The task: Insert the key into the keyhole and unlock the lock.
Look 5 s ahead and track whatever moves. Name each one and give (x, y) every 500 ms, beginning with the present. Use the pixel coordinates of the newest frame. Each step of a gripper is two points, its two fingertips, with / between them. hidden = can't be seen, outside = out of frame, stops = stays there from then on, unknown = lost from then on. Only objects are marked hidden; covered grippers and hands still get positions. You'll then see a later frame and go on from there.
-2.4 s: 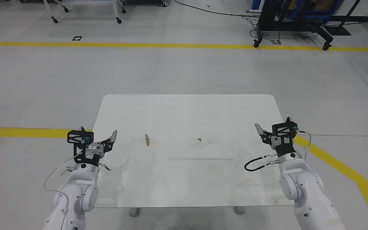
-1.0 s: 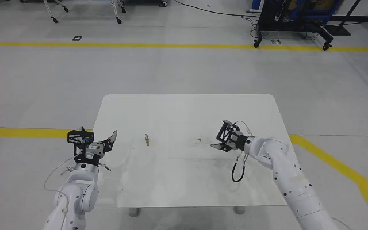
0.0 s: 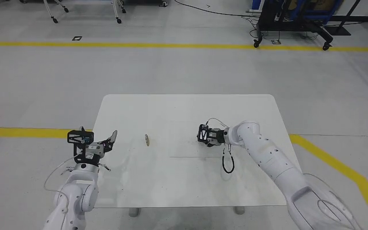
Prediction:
small metal key: hidden (198, 138) (198, 137) (201, 135) (204, 131) (205, 127) (206, 123) (202, 122) (195, 123) (190, 123) (190, 122)
robot's left gripper: (83, 128)/(120, 132) (83, 128)/(120, 132) (83, 128)/(120, 132) (83, 128)/(120, 132) (92, 126)/(126, 130) (156, 126)/(171, 146) (170, 135)/(178, 152) (187, 123)/(175, 125) (188, 125)/(185, 129) (190, 123)/(189, 125) (189, 123)/(189, 125)
robot's right gripper: (198, 139)/(198, 139) (197, 140)/(197, 139) (196, 139)/(196, 139) (202, 130)/(202, 130) (204, 131)/(204, 131) (211, 122)/(211, 122) (216, 120)/(216, 119) (205, 116)/(205, 116) (196, 118)/(196, 118) (194, 118)/(194, 118) (192, 119)/(192, 119)

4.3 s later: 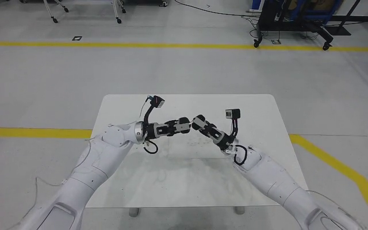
small metal key: (190, 123) (190, 123) (189, 122) (189, 122) (189, 126) (190, 135) (191, 140) (191, 142) (194, 137) (214, 126) (219, 124)
robot's left gripper: (191, 125)/(189, 126) (189, 122)/(188, 123) (191, 124)/(191, 125) (188, 121)/(188, 121) (184, 119)/(184, 119) (188, 134)/(188, 134) (190, 140)/(190, 140) (189, 141)/(189, 142) (188, 137)/(190, 142) (177, 126)/(177, 137) (158, 116)/(161, 132)
robot's right gripper: (193, 118)/(193, 118) (193, 120)/(193, 120) (191, 120)/(191, 120) (192, 120)/(189, 120) (198, 123)/(191, 121) (201, 137)/(209, 122) (192, 141)/(195, 135) (192, 141)/(192, 141) (194, 140)/(194, 140) (222, 125)/(222, 125) (222, 126)/(222, 125)

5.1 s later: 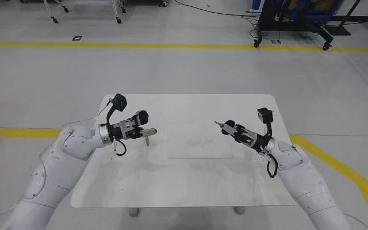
robot's left gripper: (148, 116)/(156, 133) (134, 129)/(158, 144) (143, 134)/(156, 142) (148, 139)/(149, 139) (147, 136)/(152, 139) (149, 138)/(150, 138) (148, 138)/(149, 138) (149, 140)/(149, 140) (148, 141)/(150, 142) (147, 141)/(149, 142) (148, 137)/(149, 137)

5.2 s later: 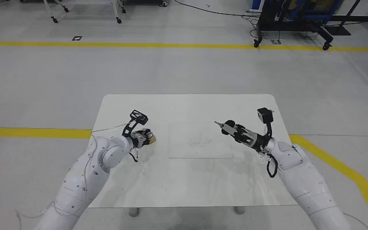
small metal key: (219, 124) (215, 124) (212, 124) (212, 124) (206, 112) (207, 107) (205, 108) (204, 112) (207, 121) (206, 126) (203, 127)
brass padlock: (151, 138) (160, 134) (169, 130) (169, 126) (184, 126) (192, 125) (192, 125) (195, 127) (195, 122) stops
robot's left gripper: (152, 134)/(152, 134) (156, 133)/(156, 133) (171, 126)/(171, 126) (172, 123)/(172, 123) (192, 125)/(192, 125) (198, 122)/(198, 122) (199, 124)/(199, 124) (200, 126)/(200, 125) (199, 118)/(199, 117) stops
robot's right gripper: (222, 126)/(222, 125) (222, 126)/(222, 125) (215, 126)/(215, 126) (215, 125)/(215, 125) (207, 112)/(207, 112) (210, 111)/(210, 111) (207, 112)/(207, 112) (208, 115)/(208, 115) (210, 122)/(210, 122) (207, 129)/(207, 129) (204, 128)/(204, 128)

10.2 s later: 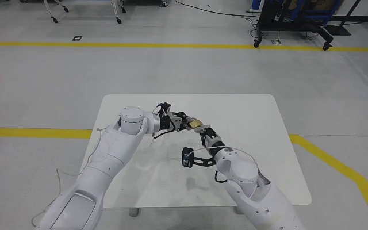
small metal key: (198, 126) (194, 124) (190, 122) (191, 121) (193, 123) (194, 122) (194, 120) (194, 117) stops
brass padlock: (195, 123) (191, 119) (187, 116) (188, 115) (190, 116) (191, 116) (191, 114) (191, 112) stops
robot's left gripper: (196, 121)/(196, 120) (196, 121)/(196, 121) (190, 112)/(190, 112) (191, 109)/(192, 109) (193, 111)/(193, 111) (193, 111)/(193, 111) (193, 109)/(193, 109) stops
robot's right gripper: (199, 129)/(199, 126) (200, 141)/(205, 114) (191, 147)/(203, 114) (198, 150)/(198, 136) (191, 133)/(191, 133) (190, 128)/(190, 128) (195, 128)/(196, 123) (195, 126)/(198, 117) (196, 119)/(197, 118) stops

